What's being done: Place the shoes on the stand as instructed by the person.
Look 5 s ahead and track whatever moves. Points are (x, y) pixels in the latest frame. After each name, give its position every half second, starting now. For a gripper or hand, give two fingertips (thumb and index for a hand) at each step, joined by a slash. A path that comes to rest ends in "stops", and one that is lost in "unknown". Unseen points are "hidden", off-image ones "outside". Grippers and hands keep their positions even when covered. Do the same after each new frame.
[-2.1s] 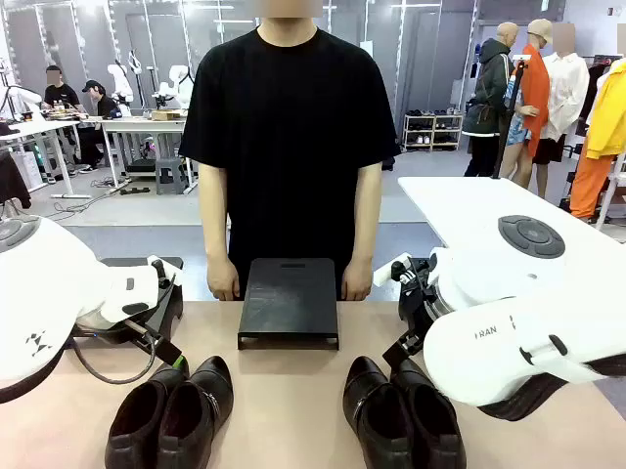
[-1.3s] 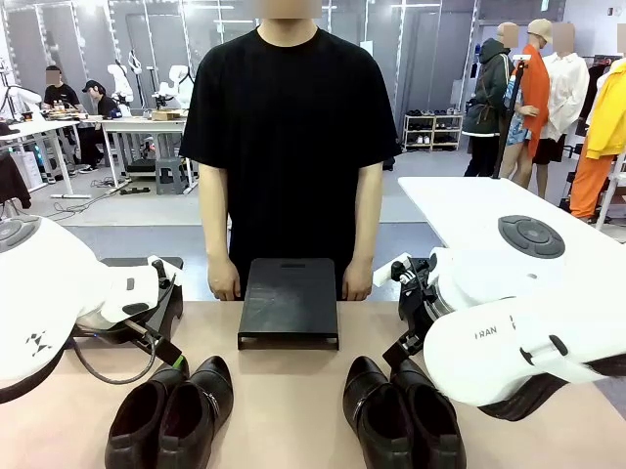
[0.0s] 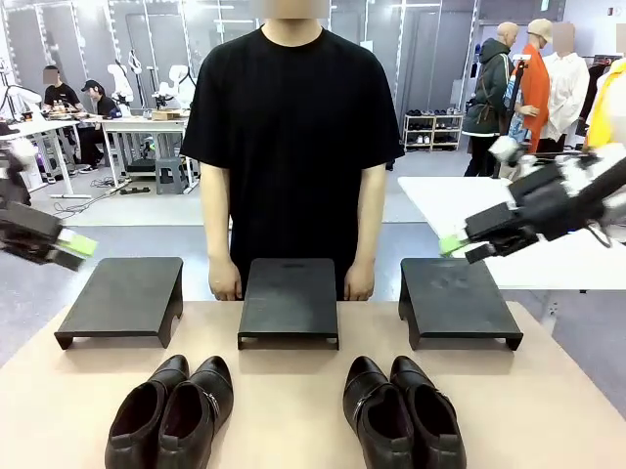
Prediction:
hand on the left: (240, 297)/(233, 301) (244, 294)/(237, 301) (247, 290)/(242, 298) (248, 279)/(245, 290) (250, 261)/(252, 277) (252, 243)/(258, 265) (254, 232)/(264, 256) (256, 231)/(267, 253) (268, 219)/(272, 244) (279, 210)/(277, 236) (285, 209)/(283, 235)
hand on the right: (346, 297)/(353, 301) (350, 297)/(357, 301) (361, 297)/(369, 301) (369, 295)/(376, 299) (363, 290)/(369, 295) (358, 285)/(363, 292) (354, 281)/(358, 288) (352, 277)/(355, 283) (367, 277)/(369, 284) (378, 277)/(380, 286) (378, 278)/(380, 287)
robot's left gripper: (86, 251)/(77, 264) outside outside outside outside outside outside outside outside outside (61, 307)/(22, 326)
robot's right gripper: (468, 260)/(446, 247) (593, 273)/(593, 242) outside stops

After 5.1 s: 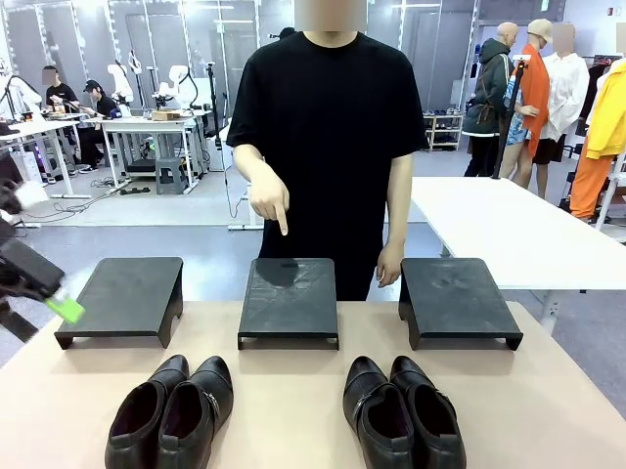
pair of black dress shoes: (170, 416) (170, 416) (170, 416) (170, 416) (170, 416) (170, 416) (170, 416) (170, 416) (163, 397) (159, 358) (161, 344)
hand on the left: (287, 209)/(285, 234) (280, 211)/(279, 236) (274, 212)/(274, 238) (268, 214)/(269, 240) (266, 215)/(266, 240) (265, 215)/(266, 241) (267, 215)/(269, 241) (267, 215)/(269, 241) (266, 214)/(268, 241) stops
hand on the right: (378, 278)/(379, 287) (368, 279)/(371, 288) (359, 280)/(362, 289) (350, 281)/(353, 289) stops
robot's left gripper: (77, 322)/(35, 337) (142, 355)/(92, 364) (174, 365)/(119, 371) (184, 387)/(129, 393) (190, 411)/(134, 416) (182, 433)/(142, 436) (175, 434)/(154, 435) (167, 434)/(160, 434) (163, 425)/(158, 425) (150, 362)/(145, 362) (159, 353)/(154, 353)

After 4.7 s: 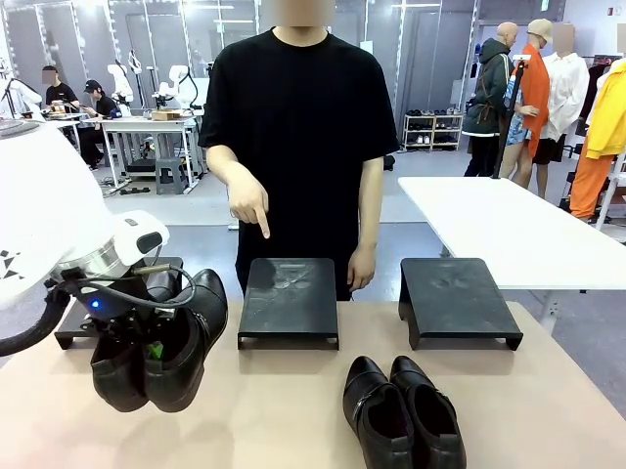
pair of black dress shoes: (159, 341) (161, 346) (167, 338) (208, 307) (246, 281) (271, 277) (280, 275) (283, 278) (286, 284) stops
hand on the left: (266, 212)/(267, 237) (269, 210)/(271, 235) (270, 208)/(272, 234) (272, 203)/(276, 228) (274, 198)/(280, 222) (276, 191)/(280, 217) (275, 191)/(279, 216) (274, 193)/(278, 218) (274, 195)/(278, 220) (274, 196)/(278, 221) (270, 204)/(273, 229)
robot's left gripper: (155, 353)/(150, 353) (158, 356)/(153, 356) (165, 347)/(160, 348) (205, 306)/(200, 307) (246, 290)/(242, 290) (272, 290)/(269, 290) (282, 288)/(279, 288) (284, 289)/(281, 289) (286, 292)/(283, 292) (302, 288)/(266, 289) (304, 281)/(265, 282)

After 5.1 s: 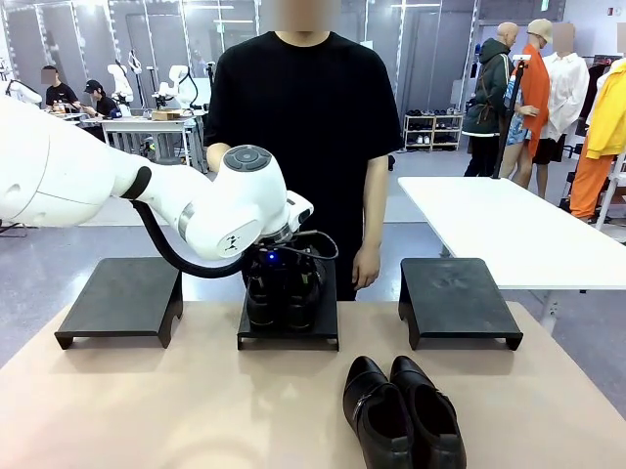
hand on the left: (269, 206)/(272, 232) (253, 253)/(250, 267) (250, 271)/(246, 281) (251, 277)/(245, 286) (252, 278)/(245, 287) (257, 277)/(250, 286) (260, 278)/(252, 288) (261, 280)/(253, 290) (263, 282)/(255, 292) (247, 293)/(241, 303) (236, 298)/(229, 307)
hand on the right: (354, 281)/(356, 289) (357, 284)/(360, 291) (361, 282)/(362, 289) (362, 281)/(363, 289) (361, 283)/(363, 290) (363, 283)/(365, 291) (373, 266)/(378, 274) (385, 244)/(394, 252) (398, 222)/(410, 230) (401, 117)/(432, 99) (380, 193)/(409, 204)
robot's left gripper: (304, 280)/(265, 282) (303, 277)/(264, 279) (303, 278)/(264, 280) (303, 278)/(264, 280) (302, 259)/(263, 264) (243, 234)/(208, 250) (80, 269)/(64, 291) outside outside outside outside

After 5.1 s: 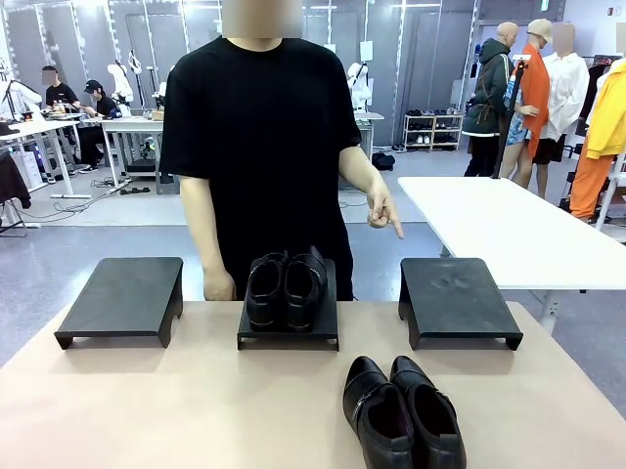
hand on the left: (234, 298)/(227, 308) (238, 298)/(231, 308) (248, 294)/(242, 303) (265, 283)/(258, 293) (260, 284)/(251, 294) stops
hand on the right: (375, 218)/(402, 238) (379, 216)/(408, 235) (386, 210)/(415, 232) (388, 209)/(416, 232) (386, 209)/(413, 233) stops
robot's right gripper: outside outside outside/(623, 259) (564, 299)/(522, 282) (502, 325)/(454, 322) (463, 371)/(413, 378) (455, 402)/(404, 412) (445, 414)/(395, 424) (420, 428)/(398, 432) (411, 434)/(402, 435) (409, 434)/(405, 434)

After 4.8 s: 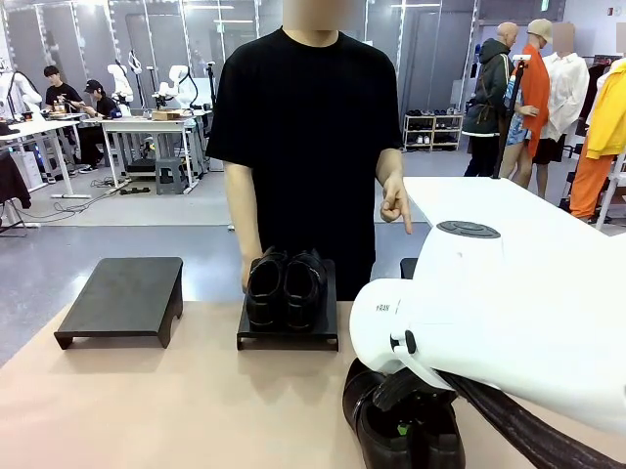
pair of black dress shoes: (404, 417) (406, 413) (438, 337) (456, 323) (471, 309) (471, 294) (471, 278) (461, 274) (462, 282) stops
hand on the right: (383, 208)/(410, 234) (384, 208)/(410, 234) (383, 206)/(410, 233) (383, 204)/(409, 230) (382, 202)/(408, 228) (381, 199)/(407, 224) (380, 195)/(406, 220) (380, 191)/(407, 215) (380, 192)/(408, 217) stops
robot's right gripper: (409, 434)/(404, 435) (416, 421)/(412, 421) (445, 346)/(440, 346) (481, 310)/(477, 310) (481, 316)/(477, 316) (482, 304)/(478, 304) (480, 283)/(477, 283) (470, 279)/(466, 279) (470, 287)/(467, 287) (466, 288)/(463, 288) (464, 290)/(461, 290)

